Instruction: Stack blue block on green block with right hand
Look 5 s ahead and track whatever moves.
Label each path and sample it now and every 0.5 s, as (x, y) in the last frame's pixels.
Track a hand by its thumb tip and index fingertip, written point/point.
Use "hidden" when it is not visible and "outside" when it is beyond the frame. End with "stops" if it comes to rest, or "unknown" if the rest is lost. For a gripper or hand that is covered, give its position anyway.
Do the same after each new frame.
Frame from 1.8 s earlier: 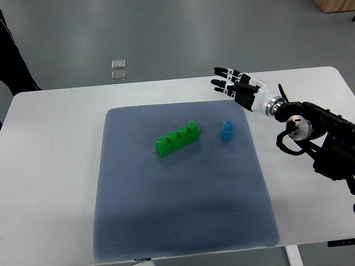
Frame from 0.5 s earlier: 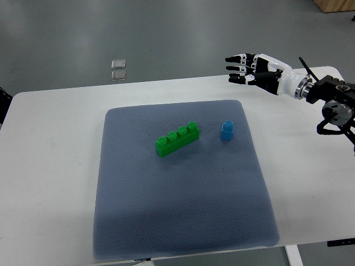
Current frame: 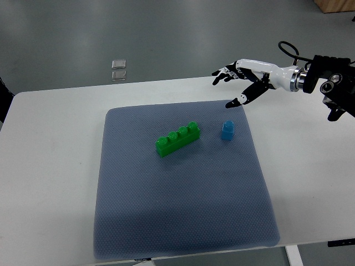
blue block: (227, 131) (227, 131) (228, 130) (228, 130) (228, 130) (228, 128) (229, 129) (229, 130) (226, 126) (222, 121) (213, 119)
five-fingered robot hand: (226, 106)/(213, 84) (232, 127)/(215, 110) (231, 130)/(214, 115) (230, 133)/(214, 120) (232, 136)/(216, 124) (230, 133)/(216, 124) (231, 135)/(218, 126) (231, 135)/(218, 127) (228, 131)/(216, 124) (224, 126)/(213, 120) (214, 124)/(204, 118)

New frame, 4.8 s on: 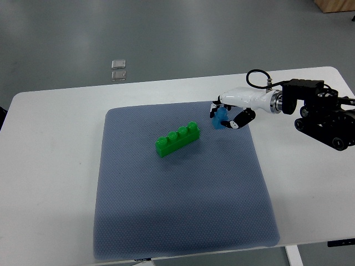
blue block: (220, 119) (203, 120) (185, 121) (183, 124) (183, 126) (184, 128) (184, 130) (184, 129) stops
five-fingered robot hand: (221, 123)/(211, 117) (205, 124)/(194, 119) (188, 126)/(177, 120) (185, 128)/(174, 124) (185, 131)/(174, 126) (186, 133)/(175, 129) (185, 135)/(174, 130) (189, 137)/(174, 129) (193, 139)/(174, 126) (188, 127)/(171, 110) (192, 107)/(183, 86)

